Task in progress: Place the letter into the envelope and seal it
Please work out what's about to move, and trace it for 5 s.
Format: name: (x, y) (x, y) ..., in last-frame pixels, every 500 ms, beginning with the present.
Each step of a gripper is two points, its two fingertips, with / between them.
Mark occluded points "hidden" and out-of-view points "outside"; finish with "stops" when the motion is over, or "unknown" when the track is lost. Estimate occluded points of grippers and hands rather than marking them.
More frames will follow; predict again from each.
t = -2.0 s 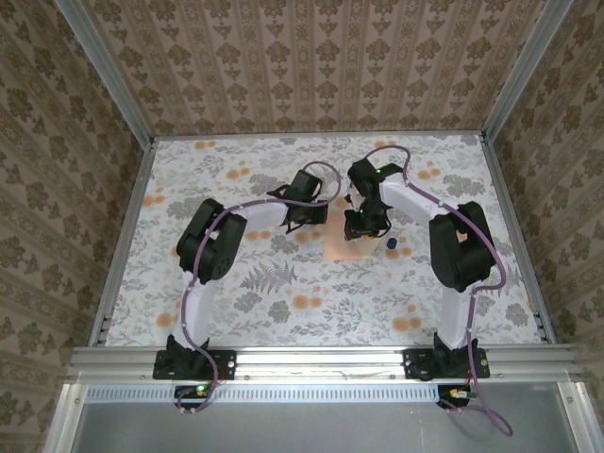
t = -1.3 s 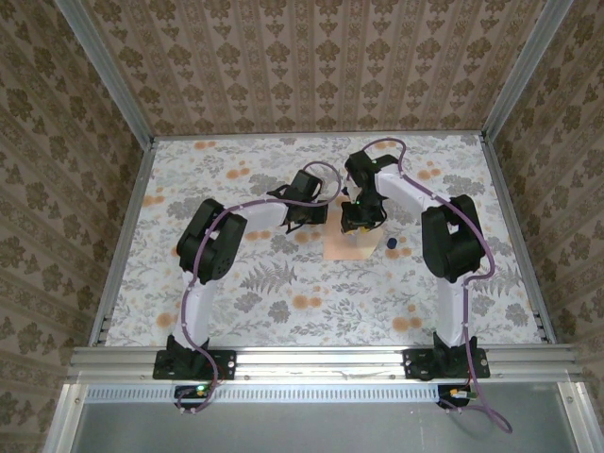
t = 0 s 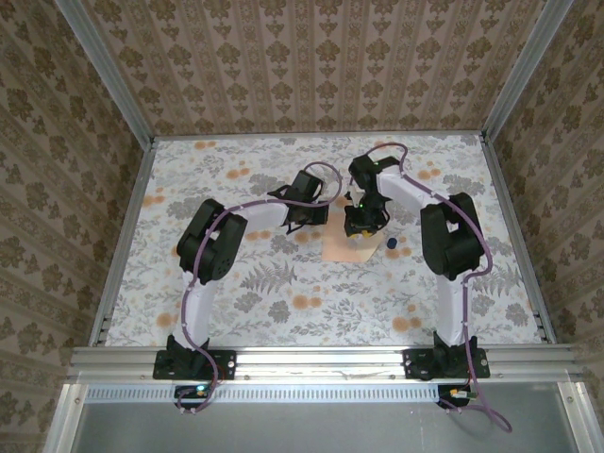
blue and white glue stick: (361, 233) (368, 228) hidden hidden hidden (342, 183) (323, 180) (319, 181) (319, 182) (319, 182) (314, 183)
robot's left gripper: (323, 216)/(324, 216) (323, 216)/(324, 216) (321, 209)/(327, 209) (319, 195)/(332, 195) (304, 188)/(321, 184) (306, 186)/(318, 178) (313, 190)/(323, 180) (315, 178)/(321, 170) (320, 179)/(324, 173) (320, 178)/(322, 175) (317, 176)/(319, 172)
robot's right gripper: (353, 238)/(359, 237) (359, 233)/(365, 232) (363, 215)/(370, 215) (369, 210)/(377, 211) (367, 203)/(374, 204) (340, 195)/(346, 195) (324, 190)/(329, 190) (319, 190)/(325, 190) (316, 190)/(322, 189) (317, 190)/(323, 189) (314, 189)/(328, 187)

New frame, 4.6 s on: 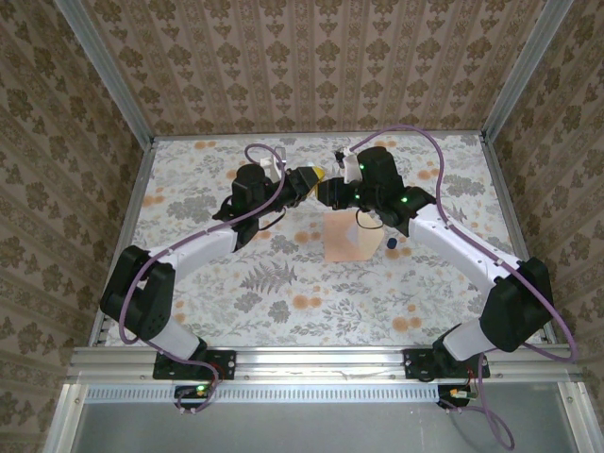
blue and white glue stick: (319, 182) (312, 183) (306, 190) (309, 212) (320, 233) (325, 234) (327, 237) (326, 240) stops
robot's left gripper: (320, 178)/(322, 175) (315, 175)/(317, 171) (300, 183)/(304, 180) (314, 209)/(319, 208) (324, 228)/(328, 227) (328, 226)/(333, 225) (329, 231)/(333, 230) (328, 235)/(332, 234) stops
robot's right gripper: (317, 190)/(323, 189) (317, 188)/(331, 185) (353, 177)/(369, 178) (376, 201)/(394, 206) (386, 208)/(402, 214) (390, 218)/(395, 220) (391, 228)/(392, 228) (391, 231)/(391, 231) (390, 232)/(390, 232) (385, 231)/(385, 231) (379, 227)/(379, 227)

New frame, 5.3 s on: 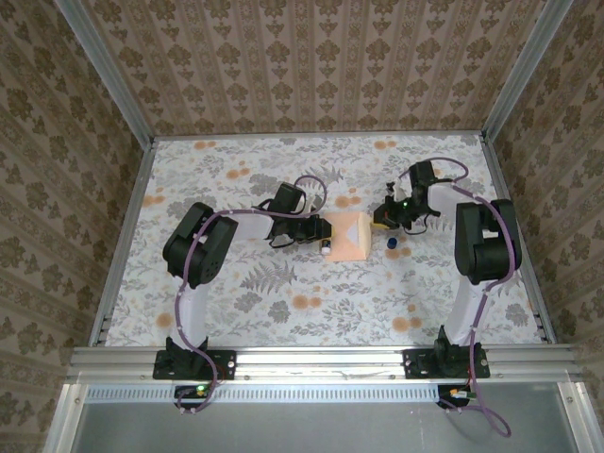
robot's right gripper: (372, 223)/(372, 223) (355, 223)/(355, 223) (346, 234)/(346, 234) (345, 238)/(346, 238) (346, 238)/(346, 238) (344, 230)/(344, 230) (343, 227)/(343, 227) (343, 233)/(344, 233) (345, 232)/(345, 232) (344, 240)/(345, 240) (344, 241)/(344, 241)

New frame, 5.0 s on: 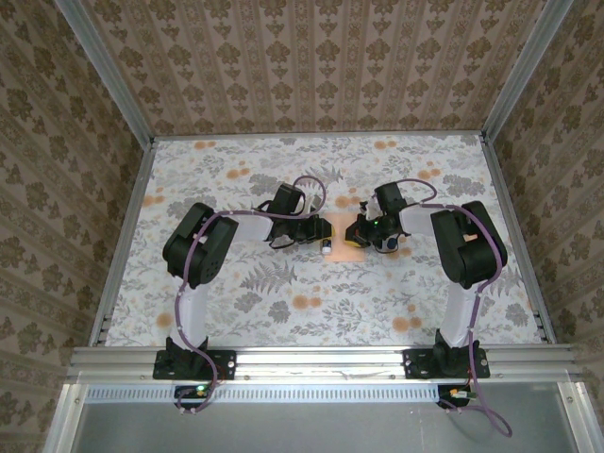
blue and white glue stick: (326, 243) (328, 242) (324, 227) (316, 208) (316, 191) (326, 179) (334, 169) (334, 168) (333, 169) (331, 179) (329, 183)
robot's left gripper: (329, 236)/(333, 235) (330, 236)/(334, 235) (329, 220)/(333, 220) (316, 200)/(320, 200) (318, 183)/(321, 183) (329, 157)/(330, 157) (339, 163)/(340, 163) (339, 162)/(340, 162) (338, 161)/(339, 161) (336, 165)/(340, 164) (326, 178)/(331, 176)
robot's right gripper: (344, 241)/(344, 241) (346, 240)/(346, 240) (344, 224)/(345, 225) (339, 196)/(353, 204) (341, 187)/(349, 194) (333, 192)/(337, 192) (327, 192)/(332, 191) (329, 190)/(331, 188) (327, 188)/(329, 187) (323, 190)/(329, 188) (319, 201)/(326, 198)

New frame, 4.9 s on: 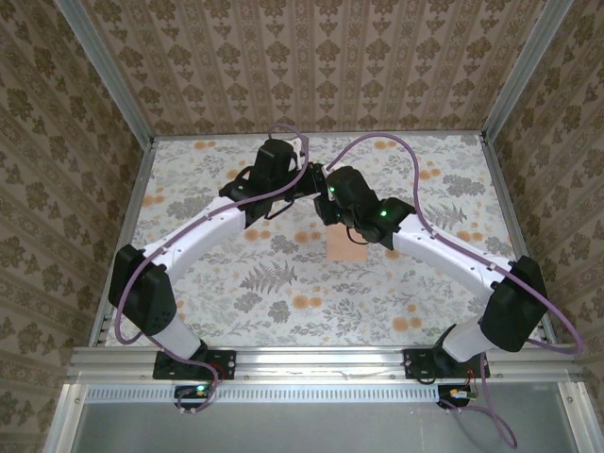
blue and white glue stick: (329, 185) (327, 177) (326, 167) (330, 164) (330, 160) (329, 158) (329, 158) (330, 160) (333, 169) (325, 166) (327, 160)
robot's left gripper: (326, 178)/(331, 176) (326, 175)/(331, 173) (330, 163)/(332, 162) (335, 158)/(336, 158) (335, 155)/(336, 154) (335, 153)/(336, 152) (335, 152)/(336, 151) (336, 154)/(339, 153) (330, 164)/(336, 163) (328, 167)/(332, 165) (332, 153)/(333, 153)
robot's right gripper: (318, 201)/(325, 198) (330, 187)/(349, 185) (350, 184)/(355, 184) (330, 187)/(332, 186) (328, 185)/(329, 184) (328, 184)/(329, 183) (329, 182)/(329, 181) (324, 183)/(327, 182) (323, 191)/(328, 190) (334, 183)/(351, 181) (350, 179)/(353, 181)

